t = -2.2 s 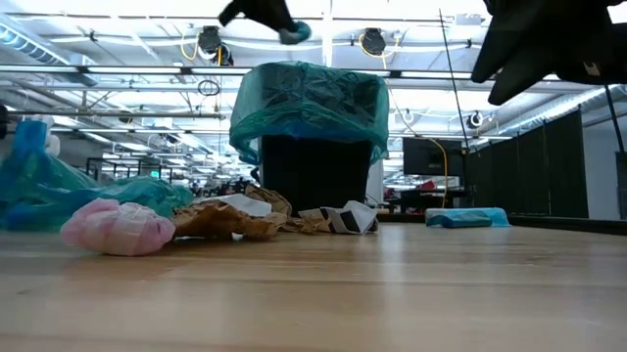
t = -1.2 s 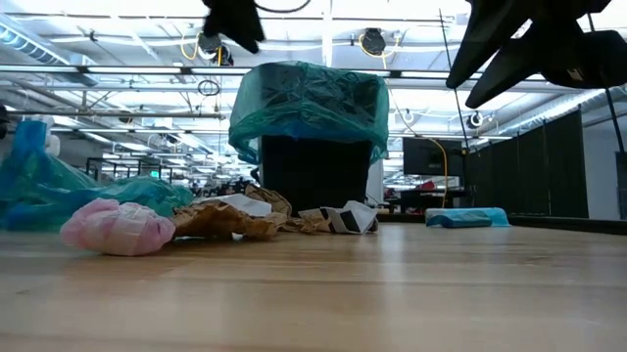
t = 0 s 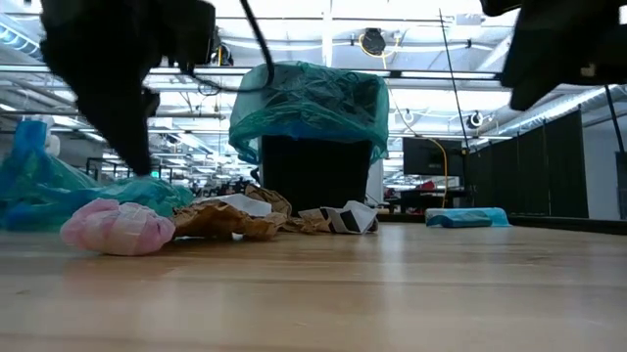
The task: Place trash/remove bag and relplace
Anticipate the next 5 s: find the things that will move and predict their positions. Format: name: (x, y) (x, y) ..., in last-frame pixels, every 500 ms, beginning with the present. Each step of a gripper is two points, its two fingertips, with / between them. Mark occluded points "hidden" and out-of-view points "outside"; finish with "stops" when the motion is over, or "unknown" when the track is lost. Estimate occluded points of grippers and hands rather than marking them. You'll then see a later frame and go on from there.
pink plastic wad: (118, 228) (125, 233) (222, 96) (285, 25) (296, 49) hidden hidden hidden hidden hidden hidden
robot's left gripper: (142, 176)/(138, 165) (137, 281)/(133, 282) (271, 67)/(271, 66) (301, 20)/(301, 20) (293, 50)/(298, 46) (258, 45)/(263, 36) (166, 26)/(171, 11) outside outside outside outside
robot's right gripper: (505, 87)/(514, 107) (557, 67)/(562, 93) (537, 67)/(542, 91) (498, 68)/(508, 91) (461, 64)/(478, 86) (444, 73)/(461, 93) (443, 77)/(457, 95) (450, 78)/(463, 96) stops

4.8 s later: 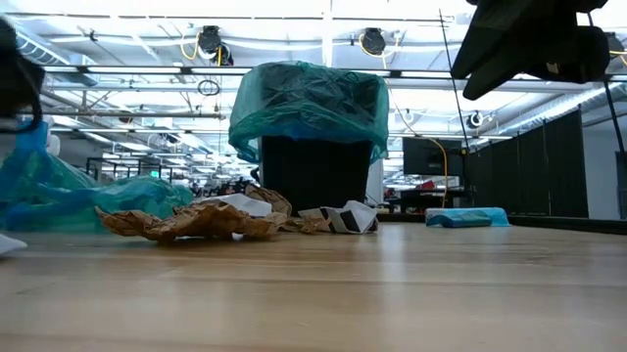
crumpled white paper: hidden (33, 108) (192, 26) (273, 28) (294, 66) hidden hidden hidden hidden hidden hidden
robot's left gripper: outside (83, 85)/(83, 85) outside (284, 17)/(284, 17) (309, 55)/(312, 50) (282, 38)/(286, 24) (192, 9)/outside (90, 46)/(100, 23) outside/(18, 126) (9, 163)/(46, 137) outside
robot's right gripper: (453, 77)/(465, 95) (453, 77)/(464, 95) (449, 71)/(459, 90) (422, 72)/(437, 91) (415, 69)/(432, 88) (407, 64)/(423, 84) (361, 42)/(375, 65) (370, 35)/(382, 60) (406, 2)/(414, 36) outside/(462, 14) outside/(459, 22)

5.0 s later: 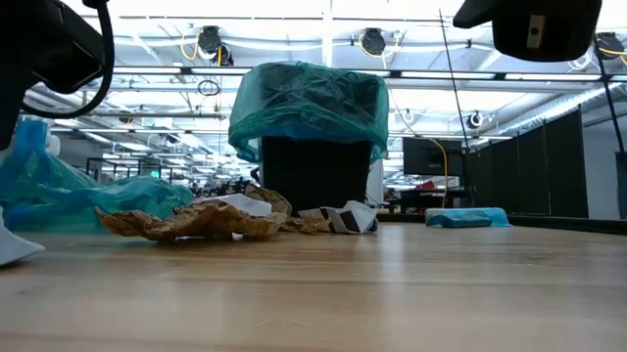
crumpled white paper: (8, 242) (8, 242) (67, 137) hidden hidden hidden hidden hidden hidden hidden hidden
robot's left gripper: outside outside (24, 197)/(26, 195) (227, 26)/(227, 26) (271, 11)/(271, 11) (286, 70)/(289, 63) (259, 41)/(261, 29) (156, 66)/(156, 51) (103, 116)/(107, 100) (100, 123)/(102, 108) (99, 123)/(101, 108)
robot's right gripper: outside/(459, 22) outside/(454, 25) outside/(454, 25) (424, 8)/(431, 41) (363, 41)/(377, 65) (336, 38)/(350, 59) (320, 63)/(335, 85) (298, 62)/(312, 86) (267, 52)/(276, 68) (209, 101)/(223, 113) (197, 171)/(217, 174)

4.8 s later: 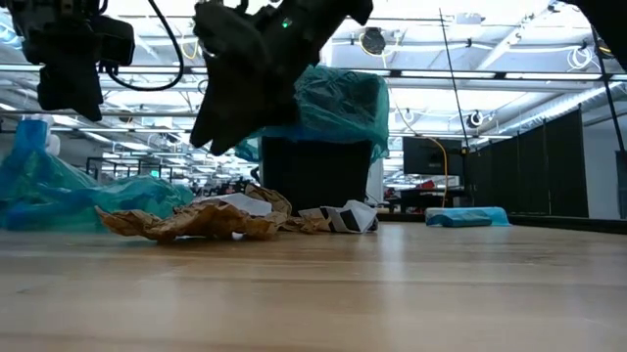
white paper sheet: (236, 208) hidden hidden (326, 161) (334, 61) (293, 17) hidden hidden hidden hidden hidden
crumpled brown paper: (188, 223) (204, 222) (220, 224) (231, 231) stops
crumpled brown paper: (276, 212) (283, 214) (288, 211) (300, 201) (341, 220) stops
black and white printed paper: (341, 219) (345, 219) (350, 219) (362, 220) (368, 218) stops
robot's left gripper: (99, 123)/(101, 108) (97, 122)/(99, 107) (98, 122)/(100, 106) (107, 118)/(108, 102) (117, 112)/(119, 95) (122, 110)/(124, 94) (125, 112)/(124, 96) (129, 108)/(127, 93) (169, 100)/(168, 85) (198, 164)/(203, 154) (206, 211)/(212, 210)
robot's right gripper: (196, 142)/(215, 151) (220, 197)/(235, 186) (248, 220)/(249, 219) (306, 155)/(306, 155) (324, 38)/(324, 38) (289, 5)/(289, 5) (304, 46)/(310, 50) (302, 22)/(312, 34) outside/(323, 1) outside outside

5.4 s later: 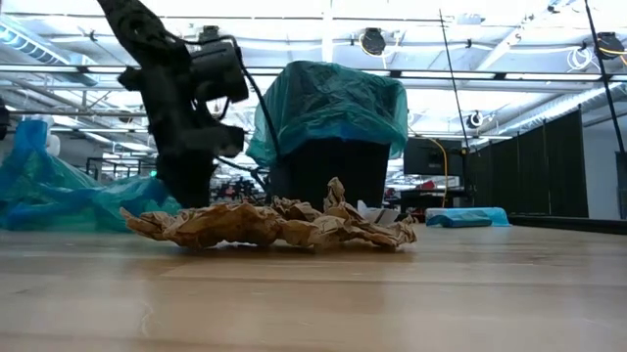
small white wad: hidden (231, 208) (231, 208) (231, 208) (231, 208) (231, 208) hidden (232, 113) (278, 31) (296, 29) (306, 47)
robot's left gripper: (204, 227)/(204, 226) (237, 124)/(237, 124) (237, 62)/(238, 61) (234, 101)/(240, 89) (222, 176)/(226, 176) (229, 206)/(235, 206) (231, 225)/(233, 224) (235, 106)/(236, 102) (290, 12)/(292, 8) (319, 56)/(329, 40) (312, 52)/(321, 37)
robot's right gripper: outside outside/(511, 1) (549, 101)/(566, 120) (529, 111)/(546, 134) (527, 107)/(544, 131) (521, 98)/(541, 124) (502, 102)/(522, 126) (485, 109)/(502, 131) (467, 104)/(483, 126) (456, 87)/(472, 112) (453, 89)/(469, 114)

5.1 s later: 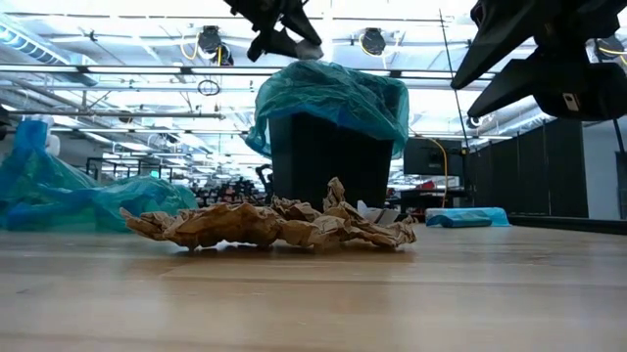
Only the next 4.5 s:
crumpled brown paper: (229, 226) (229, 226) (229, 226) (229, 226) (229, 226) (230, 229) (242, 219) (234, 78) (286, 11) hidden
crumpled brown paper: (341, 220) (341, 220) (341, 220) (341, 220) (341, 220) (340, 221) (345, 219) (326, 224) (296, 230) (290, 231)
robot's left gripper: (309, 57)/(319, 42) (304, 62)/(318, 43) (255, 51)/(262, 25) (174, 82)/(183, 44) (85, 89)/(99, 41) (8, 97)/(23, 42) outside/(16, 73) (28, 130)/(45, 97) (128, 123)/(136, 94) (183, 102)/(191, 70)
robot's right gripper: (453, 89)/(468, 113) (447, 76)/(462, 102) (434, 77)/(449, 103) outside/(341, 18) (266, 60)/(272, 77) (257, 193)/(261, 196) (253, 242)/(254, 241) (237, 66)/(237, 66) outside (325, 51)/(326, 52)

